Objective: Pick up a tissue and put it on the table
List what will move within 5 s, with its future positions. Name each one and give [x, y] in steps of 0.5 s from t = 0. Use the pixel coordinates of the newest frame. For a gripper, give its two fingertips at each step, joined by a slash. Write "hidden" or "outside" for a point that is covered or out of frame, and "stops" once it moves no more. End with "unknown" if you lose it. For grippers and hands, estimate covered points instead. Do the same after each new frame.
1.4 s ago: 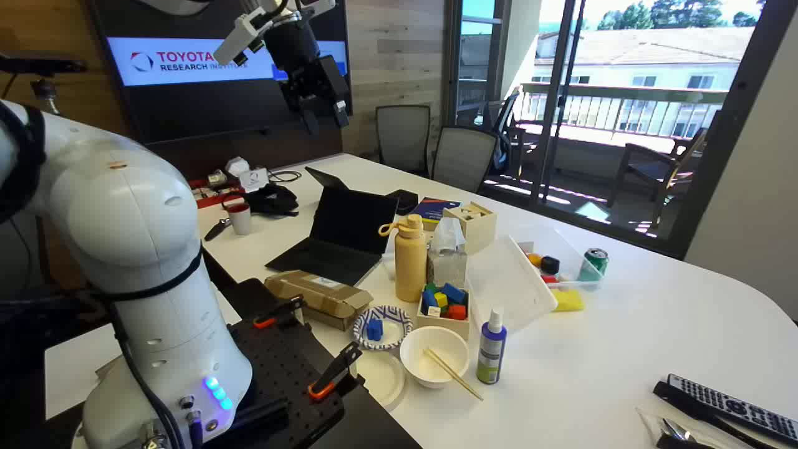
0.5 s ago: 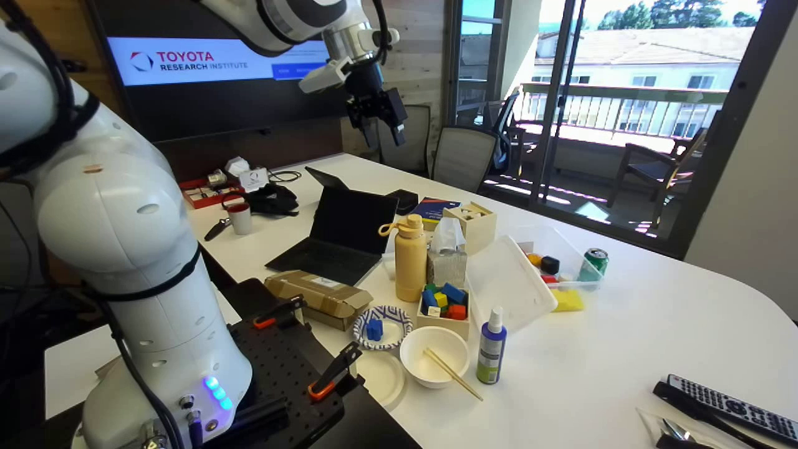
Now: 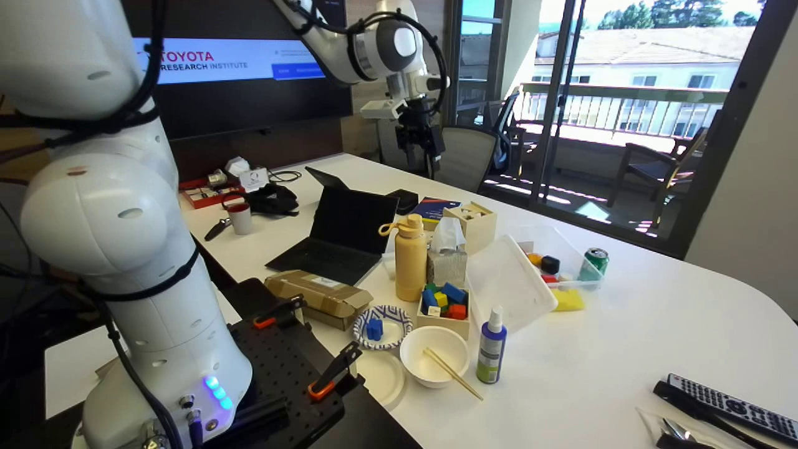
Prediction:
white tissue: [448, 236] [448, 236] [448, 236] [448, 236] [448, 237] [448, 233] [445, 221] [447, 202] [440, 208] [396, 251] [377, 276]
gripper: [435, 170]/[413, 166] [456, 206]/[437, 198] [459, 217]/[443, 206] [463, 226]/[446, 215] [454, 230]/[446, 224] [449, 226]/[449, 226] [447, 197]/[447, 197] [451, 168]/[451, 168] [430, 187]/[429, 187] [380, 234]/[380, 234] [376, 243]/[376, 242]

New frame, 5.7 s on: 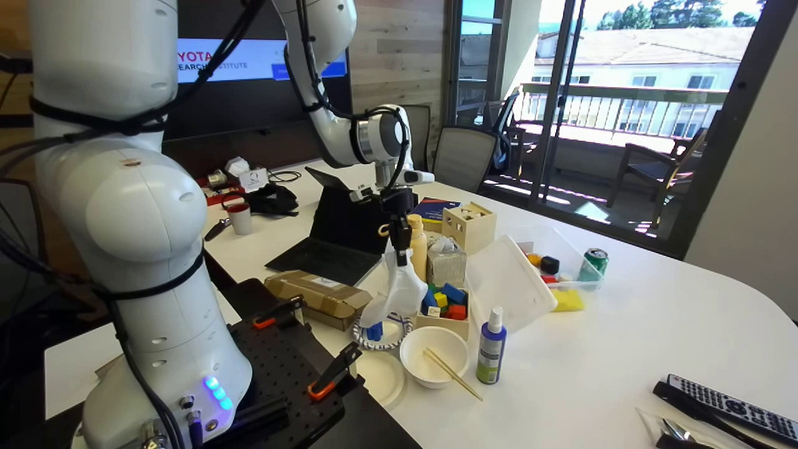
white tissue: [397, 291] [418, 295] [439, 299] [476, 316] [498, 374] [547, 394] [539, 402] [504, 416] [501, 418] [528, 389] [524, 381]
gripper: [402, 264]/[402, 264] [422, 276]/[422, 276] [450, 286]/[450, 286] [483, 292]/[483, 292] [517, 340]/[517, 339] [558, 375]/[558, 374] [517, 372]/[517, 372] [487, 391]/[487, 391] [487, 393]/[487, 392] [516, 355]/[516, 354] [521, 346]/[521, 345]

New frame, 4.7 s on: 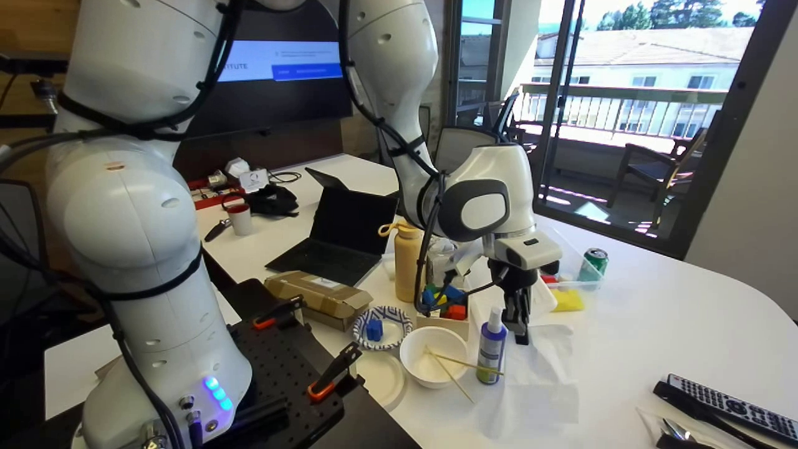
white tissue: [540, 375] [515, 384] [505, 430] [493, 443] [486, 446] [487, 446] hidden hidden [463, 438] [466, 430] [475, 423]
gripper: [524, 342]/[524, 342] [513, 359]/[513, 359] [503, 422]/[503, 422] [478, 443]/[479, 442] outside outside/[494, 447] outside/[516, 440] outside outside outside outside

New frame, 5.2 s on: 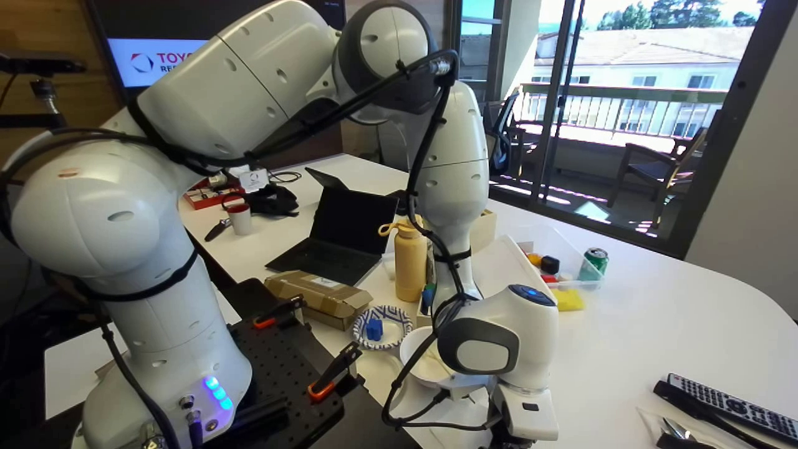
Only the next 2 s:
gripper: outside outside/[515, 448] outside/[515, 444] outside/[524, 435] [500, 433]/[525, 399]

